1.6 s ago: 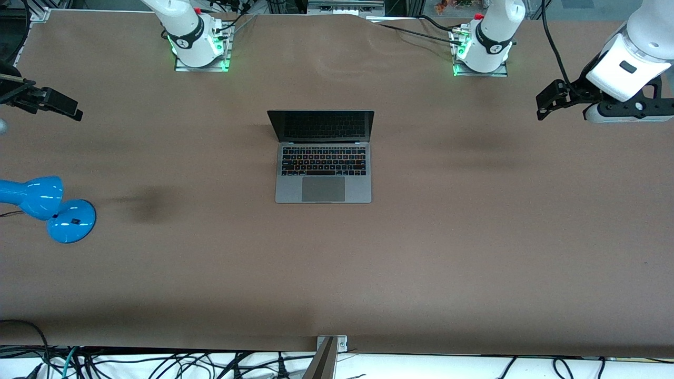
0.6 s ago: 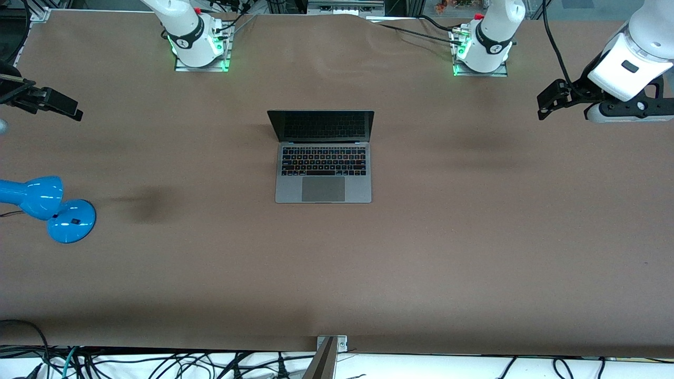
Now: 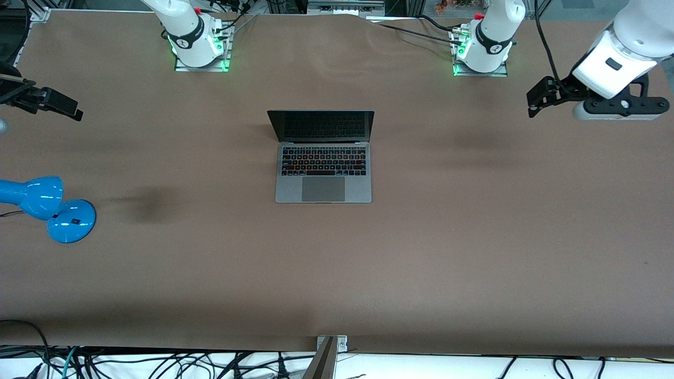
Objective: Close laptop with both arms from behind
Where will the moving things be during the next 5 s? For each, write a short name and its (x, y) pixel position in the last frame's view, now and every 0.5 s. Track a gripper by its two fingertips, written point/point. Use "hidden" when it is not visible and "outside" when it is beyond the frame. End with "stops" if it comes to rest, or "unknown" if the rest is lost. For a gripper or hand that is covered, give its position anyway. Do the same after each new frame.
robot's left gripper: (530, 114)/(573, 114) (481, 108)/(523, 108) (436, 95)/(477, 96) (398, 78)/(436, 77) (363, 59)/(394, 55) (364, 51)/(374, 49) (366, 58)/(367, 58) (367, 77)/(367, 77) (369, 100)/(369, 100) (367, 116)/(367, 116) (365, 126)/(365, 126)
robot's right gripper: (38, 110)/(79, 116) (38, 110)/(79, 117) (38, 110)/(79, 117) (40, 108)/(80, 115) (56, 99)/(97, 104) (119, 99)/(157, 97) (200, 86)/(232, 86) (264, 83)/(269, 84) (278, 91)/(279, 91) (278, 107)/(278, 107) (280, 126)/(280, 126)

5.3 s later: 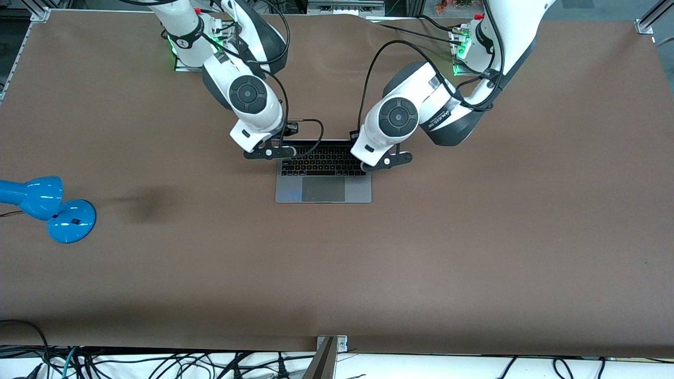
robot's left gripper: (368, 134)/(368, 134) (369, 146)/(369, 146) (367, 160)/(367, 160) (366, 176)/(366, 175) (365, 183)/(365, 183) (364, 189)/(368, 187) (375, 174)/(401, 167) (433, 154)/(469, 149) (502, 131)/(541, 130) (548, 123)/(587, 121) (558, 123)/(597, 121)
robot's right gripper: (279, 136)/(279, 136) (279, 151)/(279, 151) (278, 171)/(278, 171) (278, 181)/(279, 181) (279, 184)/(281, 184) (261, 192)/(279, 192) (226, 186)/(256, 189) (161, 169)/(196, 170) (88, 150)/(128, 151) (28, 100)/(72, 103) (51, 116)/(92, 120)

